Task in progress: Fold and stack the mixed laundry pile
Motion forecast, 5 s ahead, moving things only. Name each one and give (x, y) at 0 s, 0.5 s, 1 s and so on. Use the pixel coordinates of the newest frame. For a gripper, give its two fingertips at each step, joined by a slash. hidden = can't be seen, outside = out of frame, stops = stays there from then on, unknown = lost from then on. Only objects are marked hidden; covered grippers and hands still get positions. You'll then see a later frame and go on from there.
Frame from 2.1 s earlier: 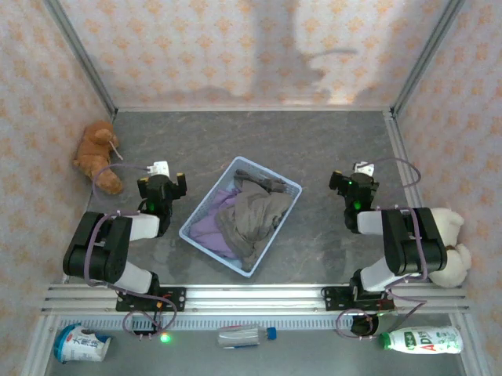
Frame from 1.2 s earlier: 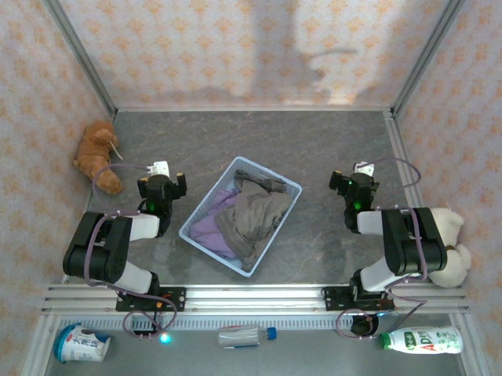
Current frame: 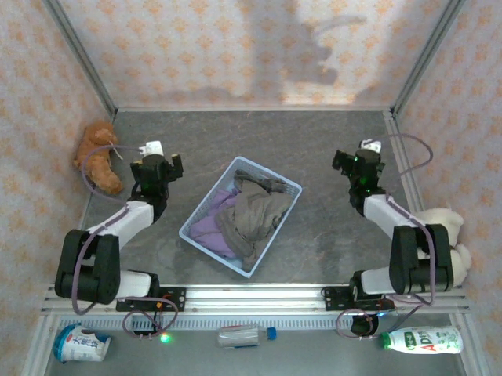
light blue laundry basket: (241, 215) (241, 215) (241, 215) (252, 209) (301, 178) (333, 160) (341, 157) stops
grey drawstring shorts: (253, 215) (253, 215) (253, 215) (264, 209) (311, 180) (342, 163) (351, 160) (352, 151) (355, 137) (284, 106) (228, 182)
purple garment: (224, 222) (224, 222) (225, 222) (236, 215) (285, 181) (318, 162) (326, 158) (328, 157) (330, 155) stops
robot's left gripper: (143, 162)/(171, 157) (143, 159)/(171, 148) (159, 187)/(182, 171) (171, 194)/(194, 179) (203, 177)/(228, 166) (227, 175)/(253, 169) (228, 176)/(254, 170) (231, 175)/(257, 168) (214, 162)/(239, 152) (184, 160)/(209, 145) (152, 176)/(176, 158)
robot's right gripper: (344, 154)/(371, 162) (331, 148)/(353, 160) (293, 184)/(309, 190) (300, 191)/(301, 191) (352, 167)/(353, 168) (392, 160)/(396, 166) (353, 147)/(367, 161) (349, 159)/(350, 159) (358, 113)/(358, 113) (289, 80)/(289, 80) (244, 153)/(257, 159)

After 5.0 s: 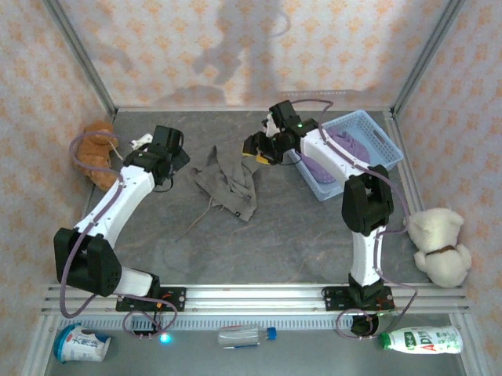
light blue laundry basket: (344, 154) (344, 154) (374, 146) stops
grey drawstring shorts: (228, 182) (229, 182) (229, 182) (229, 182) (231, 179) (239, 175) (247, 172) (245, 176) (242, 169) (234, 138) (233, 151)
purple garment: (331, 154) (331, 154) (362, 146) stops
robot's left gripper: (152, 176)/(176, 157) (186, 183)/(210, 170) (190, 188)/(213, 174) (198, 186)/(213, 173) (209, 179)/(209, 179) (205, 109)/(205, 109) (215, 189)/(232, 180) (195, 201)/(213, 182) (208, 189)/(208, 189) (181, 63)/(182, 63) (181, 206)/(205, 191)
robot's right gripper: (244, 153)/(256, 158) (272, 162)/(287, 164) (301, 158)/(316, 161) (252, 198)/(267, 197) (247, 199)/(248, 199) (251, 102)/(252, 102) (279, 176)/(292, 178) (273, 201)/(289, 204) (272, 206)/(272, 206) (266, 64)/(266, 64) (286, 180)/(307, 189)

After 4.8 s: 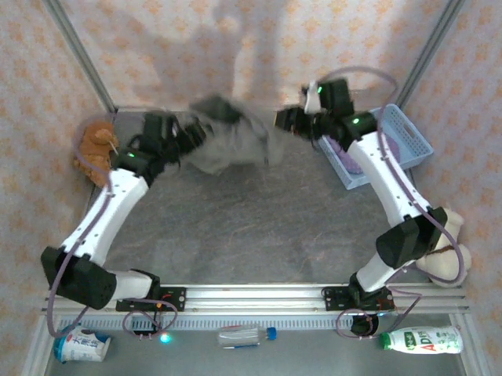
grey drawstring shorts: (231, 137) (236, 173) (222, 150) (208, 128) (192, 107) (212, 127) (220, 131) (213, 152) (214, 150) (215, 149) (214, 157)
robot's left gripper: (181, 144)/(199, 132) (182, 205)/(202, 189) (201, 199)/(207, 194) (203, 155)/(203, 155) (157, 63)/(157, 63) (179, 82)/(179, 82) (170, 86)/(170, 86) (182, 91)/(196, 79) (206, 140)/(230, 127) (255, 183)/(274, 181) (222, 199)/(222, 199)
robot's right gripper: (276, 122)/(287, 126) (274, 190)/(296, 195) (277, 199)/(283, 200) (277, 147)/(277, 147) (273, 82)/(274, 82) (299, 117)/(300, 117) (301, 103)/(301, 104) (258, 88)/(270, 100) (274, 123)/(290, 132) (309, 163)/(325, 172) (313, 160)/(322, 166)

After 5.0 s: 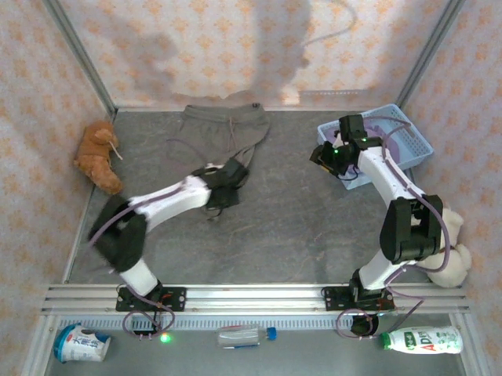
grey drawstring shorts: (214, 157) (203, 167) (204, 167) (224, 152) (251, 172) (251, 172) (251, 170) (252, 171) (251, 176) (248, 180) (245, 183)
robot's left gripper: (224, 199)/(224, 199) (179, 195)/(203, 182) (202, 210)/(203, 210) (184, 154)/(185, 154) (191, 171)/(216, 163) (197, 194)/(221, 187) (217, 200)/(226, 197) (210, 172)/(210, 172) (199, 212)/(199, 212) (188, 218)/(211, 204) (197, 219)/(210, 210)
robot's right gripper: (313, 160)/(322, 166) (272, 154)/(286, 162) (265, 145)/(268, 147) (297, 128)/(297, 128) (292, 143)/(303, 153) (306, 147)/(320, 156) (296, 150)/(306, 157) (307, 143)/(307, 144) (307, 191)/(321, 200) (301, 172)/(321, 188) (307, 181)/(313, 186)

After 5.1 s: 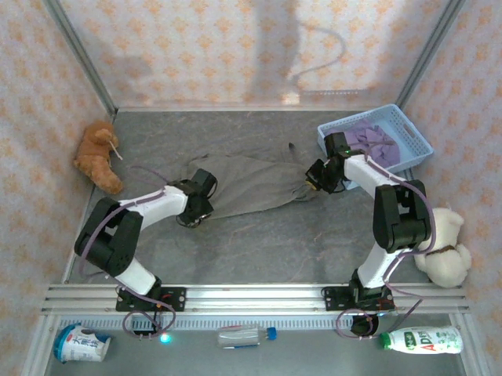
grey drawstring shorts: (245, 184) (244, 130) (248, 113) (257, 172) (261, 181) (261, 187) (256, 190) (254, 190) (253, 185) (249, 176) (247, 172)
robot's left gripper: (197, 218)/(202, 215) (189, 86)/(189, 86) (182, 97)/(182, 97) (185, 206)/(195, 199) (198, 167)/(221, 156) (218, 159)/(223, 157) (196, 177)/(202, 175) (206, 161)/(217, 156) (197, 156)/(209, 149) (181, 154)/(205, 143) (180, 215)/(204, 200)
robot's right gripper: (310, 183)/(310, 184) (298, 89)/(299, 90) (305, 99)/(306, 99) (311, 195)/(319, 200) (323, 172)/(337, 179) (310, 174)/(320, 179) (314, 194)/(323, 199) (292, 170)/(300, 174) (280, 143)/(291, 149) (289, 159)/(313, 167) (303, 195)/(323, 205)

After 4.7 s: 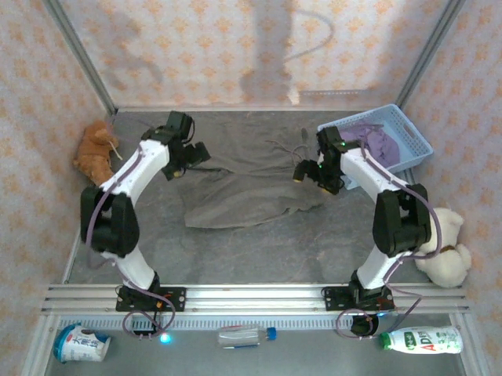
grey drawstring shorts: (248, 172) (247, 172) (246, 172) (245, 172) (245, 172) (245, 172) (245, 172) (245, 166) (244, 157) (246, 149) (249, 145)
robot's left gripper: (178, 172)/(203, 159) (180, 228)/(203, 212) (176, 234)/(181, 227) (192, 207)/(203, 196) (186, 222)/(198, 211) (187, 224)/(192, 219) (196, 218)/(200, 215) (181, 219)/(181, 219) (167, 172)/(167, 172) (183, 98)/(184, 96) (185, 138)/(202, 126)
robot's right gripper: (298, 180)/(322, 189) (303, 194)/(316, 202) (306, 197)/(312, 201) (306, 197)/(311, 201) (306, 197)/(311, 201) (306, 197)/(311, 201) (306, 197)/(310, 200) (312, 207)/(312, 207) (308, 169)/(309, 169) (302, 130)/(303, 133) (299, 114)/(310, 127)

